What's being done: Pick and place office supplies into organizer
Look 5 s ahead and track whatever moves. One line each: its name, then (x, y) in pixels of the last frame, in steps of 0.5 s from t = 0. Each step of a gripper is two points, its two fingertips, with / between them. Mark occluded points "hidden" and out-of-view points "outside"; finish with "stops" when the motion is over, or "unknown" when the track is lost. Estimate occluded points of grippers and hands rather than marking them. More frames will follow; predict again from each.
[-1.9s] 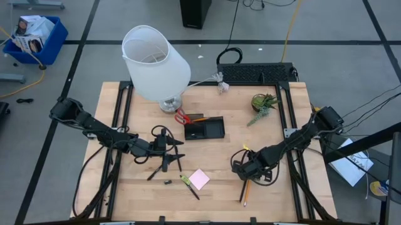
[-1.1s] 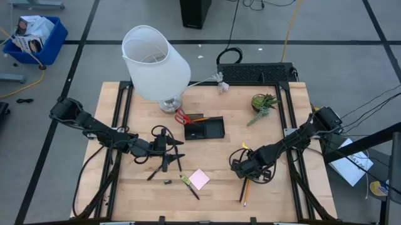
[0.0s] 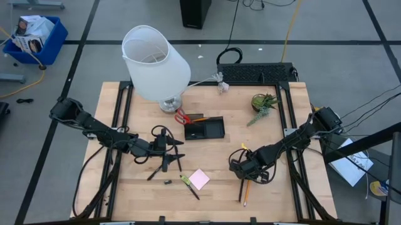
black pen: (242, 186) (242, 186) (244, 186) (245, 186) (246, 186) (240, 181) (232, 173) (217, 151) (202, 129) (193, 122) (190, 122)
robot's right gripper: (240, 177)/(243, 178) (244, 177)/(248, 178) (244, 176)/(248, 176) (245, 175)/(248, 175) (245, 173)/(246, 172) (236, 169)/(237, 169) (227, 165)/(228, 165) (214, 160)/(214, 159) (201, 132)/(201, 131) (198, 113)/(199, 112) (189, 112)/(190, 111)

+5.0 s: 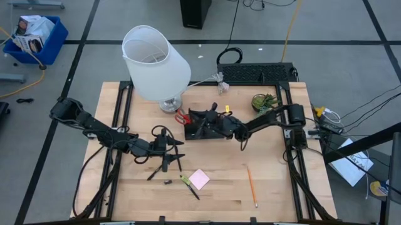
robot's right gripper: (189, 112)/(190, 111) (188, 112)/(189, 110) (187, 115)/(191, 109) (185, 148)/(186, 141) (211, 169)/(213, 165) (226, 186)/(227, 184) (245, 202)/(247, 201) (254, 205)/(256, 205) (255, 201)/(260, 200) stops

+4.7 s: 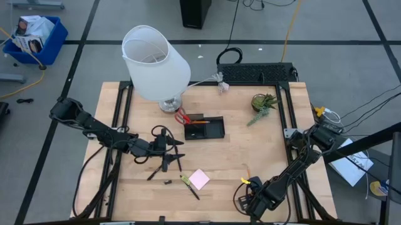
orange pencil: (252, 186) (249, 186) (246, 186) (240, 183) (234, 179) (230, 177) (229, 177) (227, 176) (227, 173) (227, 164) (221, 167)
robot's right gripper: (252, 203)/(258, 202) (254, 202)/(256, 201) (249, 195)/(250, 194) (240, 184)/(241, 184) (238, 185)/(239, 185) (239, 187)/(241, 185) (242, 184)/(243, 183) (242, 181)/(243, 180) (238, 172)/(239, 171) (235, 169)/(236, 169) (233, 171)/(233, 171)

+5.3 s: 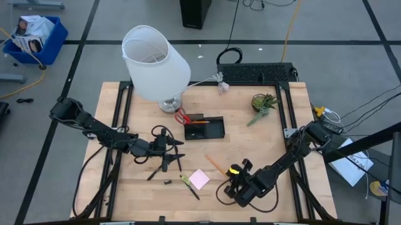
orange pencil: (220, 169) (219, 169) (217, 168) (217, 168) (218, 168) (218, 168) (218, 172) (215, 177) (212, 177) (212, 174) (208, 173)
robot's left gripper: (184, 144)/(185, 154) (184, 144)/(185, 154) (184, 144)/(185, 154) (184, 144)/(185, 154) (184, 144)/(185, 154) (184, 144)/(185, 154) (184, 144)/(185, 154) (184, 144)/(185, 154) (184, 144)/(185, 154) (184, 144)/(185, 153) (184, 156)/(184, 163)
robot's right gripper: (226, 174)/(226, 174) (225, 181)/(225, 181) (223, 184)/(223, 184) (224, 182)/(226, 177) (225, 177)/(228, 171) (226, 175)/(228, 172) (226, 175)/(227, 174) (221, 182)/(221, 181) (217, 183)/(217, 182) (220, 172)/(220, 171) (219, 171)/(218, 170)

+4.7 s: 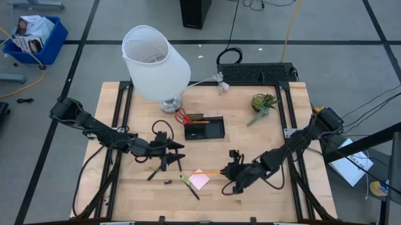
orange pencil: (212, 173) (204, 173) (197, 171) (194, 163) (192, 160) (189, 162) (190, 162) (190, 161) (189, 164) (188, 159) (187, 158)
robot's left gripper: (185, 147)/(185, 155) (182, 158)/(183, 164) (181, 162)/(182, 167) (181, 163)/(181, 168) (180, 164)/(181, 169) (180, 165)/(180, 166) (180, 165)/(180, 167) (180, 165)/(181, 169) (179, 159)/(181, 164) (179, 162)/(180, 167) (179, 163)/(180, 165)
robot's right gripper: (220, 172)/(220, 171) (214, 170)/(214, 169) (206, 168)/(205, 167) (200, 159)/(200, 158) (199, 156)/(199, 155) (198, 159)/(197, 158) (195, 158)/(195, 157) (198, 158)/(198, 158) (197, 161)/(196, 161) (194, 156)/(194, 155) (194, 156)/(194, 155)

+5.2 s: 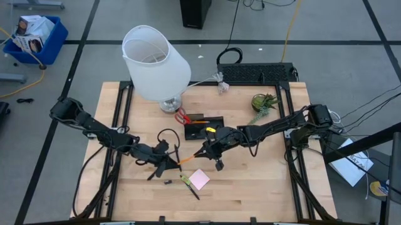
orange pencil: (187, 159) (188, 154) (189, 150) (189, 148) (189, 147) (189, 147) (189, 147) (186, 145) (187, 141) (193, 133) (196, 123)
robot's left gripper: (179, 165)/(179, 166) (179, 164)/(180, 164) (183, 157)/(183, 158) (184, 154)/(184, 155) (184, 154)/(184, 154) (184, 154)/(184, 154) (184, 154)/(184, 154) (182, 149)/(183, 155) (177, 145)/(179, 155) (170, 143)/(172, 154) (166, 140)/(169, 150)
robot's right gripper: (194, 156)/(194, 155) (196, 156)/(194, 150) (210, 146)/(210, 138) (207, 146)/(206, 139) (193, 142)/(193, 137) (194, 141)/(193, 137) (194, 140)/(194, 139) (193, 138)/(193, 138) (195, 135)/(195, 134) (199, 131)/(199, 130) (202, 121)/(202, 121)

